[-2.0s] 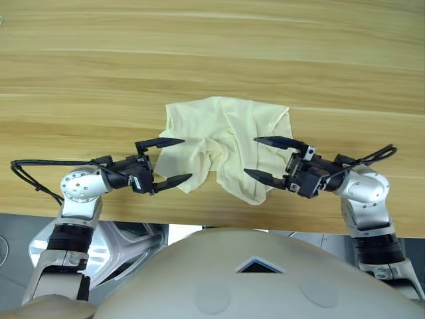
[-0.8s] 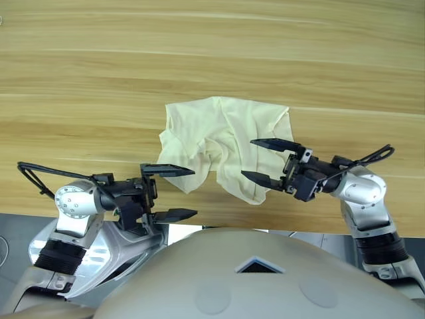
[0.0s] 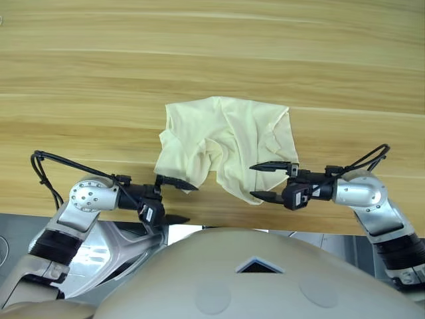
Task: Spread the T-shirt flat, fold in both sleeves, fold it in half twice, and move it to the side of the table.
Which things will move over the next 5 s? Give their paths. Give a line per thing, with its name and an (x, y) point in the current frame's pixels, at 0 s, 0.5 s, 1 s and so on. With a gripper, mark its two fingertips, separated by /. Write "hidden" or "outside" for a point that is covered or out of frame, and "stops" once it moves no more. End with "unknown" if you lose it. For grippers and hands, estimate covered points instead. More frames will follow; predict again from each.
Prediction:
pale yellow T-shirt: (228, 143) (228, 137) (226, 122) (226, 120) (226, 120) (226, 121) (226, 121) (226, 121) (224, 122) (218, 127) (211, 128)
left gripper: (198, 189)/(190, 219) (183, 148)/(179, 179) (171, 124)/(173, 156) (143, 126)/(151, 155) (161, 117)/(175, 155) (205, 124)/(209, 159) (203, 142)/(207, 175) (201, 108)/(209, 142) (200, 118)/(201, 146) (199, 142)/(190, 163) (179, 142)/(167, 166)
right gripper: (249, 167)/(250, 193) (256, 159)/(256, 182) (273, 130)/(270, 154) (279, 125)/(274, 149) (282, 129)/(276, 152) (278, 131)/(274, 154) (276, 132)/(272, 156) (274, 132)/(269, 156) (270, 133)/(266, 155) (263, 134)/(259, 157) (282, 118)/(276, 142)

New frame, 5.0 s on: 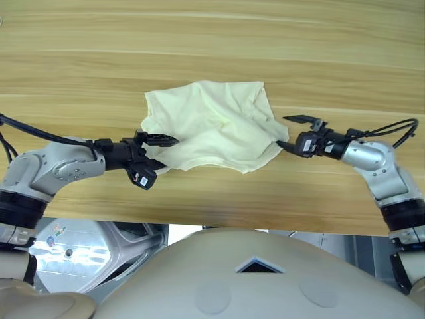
pale yellow T-shirt: (211, 128) (214, 124) (219, 121) (218, 122) (218, 122) (218, 122) (218, 122) (221, 104) (226, 62) (192, 125) (216, 88)
left gripper: (179, 142)/(167, 166) (189, 150)/(177, 169) (190, 133)/(178, 157) (183, 132)/(177, 158) (194, 152)/(187, 177) (192, 138)/(187, 162) (191, 147)/(187, 161) (189, 149)/(185, 158) outside outside outside
right gripper: (282, 118)/(276, 142) (305, 102)/(294, 125) (280, 125)/(273, 149) (279, 129)/(272, 154) (258, 155)/(256, 181) (260, 156)/(261, 177) (256, 152)/(260, 165) (256, 158)/(260, 164) outside (365, 96)/(378, 118) outside

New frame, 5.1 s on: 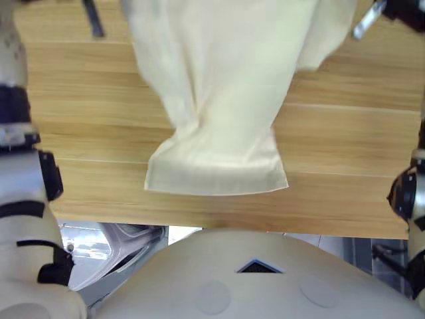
pale yellow T-shirt: (224, 74) (228, 37) (220, 126) (216, 159) (217, 159) (214, 162) (212, 158) (212, 153) (214, 143) (219, 129) (220, 129)
left gripper: outside (165, 68)/(165, 70) (171, 175)/(167, 181) (164, 231)/(162, 239) (167, 225)/(161, 236) (160, 184)/(153, 205) (171, 153)/(166, 169) (187, 127)/(185, 133) (196, 111)/(195, 113) (201, 100)/(200, 102) (199, 88)/(198, 91)
right gripper: outside (307, 48)/(307, 56) (282, 157)/(282, 163) (284, 206)/(288, 211) (275, 195)/(284, 207) (292, 165)/(295, 183) (282, 135)/(284, 148) (265, 106)/(267, 113) (266, 80)/(267, 83) (280, 55)/(280, 58) (250, 43)/(250, 45)

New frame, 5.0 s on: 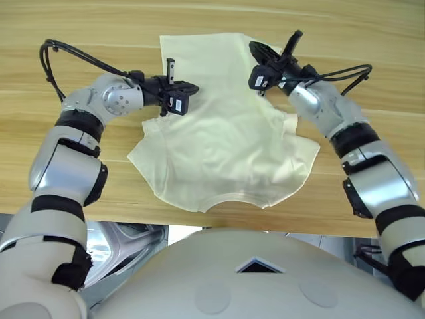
left gripper: (199, 88)/(198, 91) (203, 100)/(202, 103) (205, 104)/(203, 106) (203, 106)/(201, 108) (203, 106)/(202, 109) (203, 107)/(202, 109) (204, 108)/(203, 110) (205, 108)/(203, 110) (203, 101)/(202, 104) (165, 34)/(167, 45) (111, 136)/(115, 149)
right gripper: (250, 43)/(250, 45) (264, 116)/(264, 118) (277, 164)/(278, 166) (289, 157)/(290, 159) (300, 117)/(301, 120) (294, 145)/(294, 147) (301, 151)/(302, 153) (313, 155)/(314, 157) (314, 148)/(315, 150) (301, 150)/(303, 152) (305, 144)/(304, 152)

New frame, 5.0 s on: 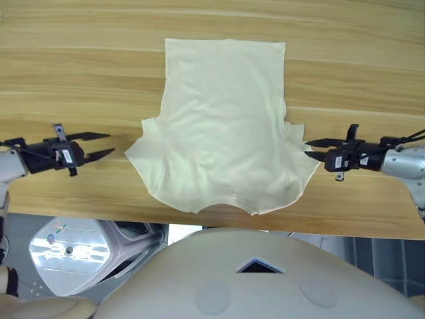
left gripper: (111, 136)/(115, 149) (114, 139)/(115, 152) (117, 143)/(116, 154) (124, 146)/(120, 157) (135, 150)/(130, 160) (139, 154)/(134, 161) (136, 152)/(132, 157) (132, 150)/(129, 155) (134, 151)/(131, 156) (136, 141)/(133, 146) (162, 142)/(159, 145)
right gripper: (305, 144)/(304, 152) (304, 145)/(303, 153) (303, 146)/(302, 155) (302, 146)/(301, 156) (300, 147)/(299, 156) (300, 146)/(299, 156) (299, 146)/(298, 156) (298, 147)/(297, 156) (296, 148)/(295, 157) (293, 149)/(292, 158) (290, 150)/(289, 159)

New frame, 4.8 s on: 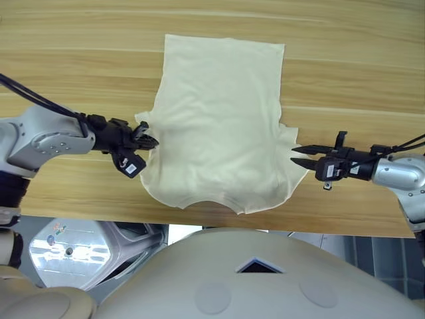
left gripper: (159, 143)/(155, 147) (167, 140)/(163, 143) (177, 141)/(174, 144) (187, 142)/(184, 145) (199, 129)/(189, 136) (174, 81)/(170, 113) (157, 76)/(159, 118) (157, 78)/(159, 120) stops
right gripper: (291, 150)/(290, 159) (288, 150)/(288, 159) (286, 149)/(285, 158) (285, 148)/(283, 158) (282, 148)/(281, 157) (337, 118)/(330, 139) (325, 156)/(323, 175) (303, 158)/(300, 177) (310, 150)/(307, 169) (315, 150)/(312, 166) (309, 163)/(310, 167)

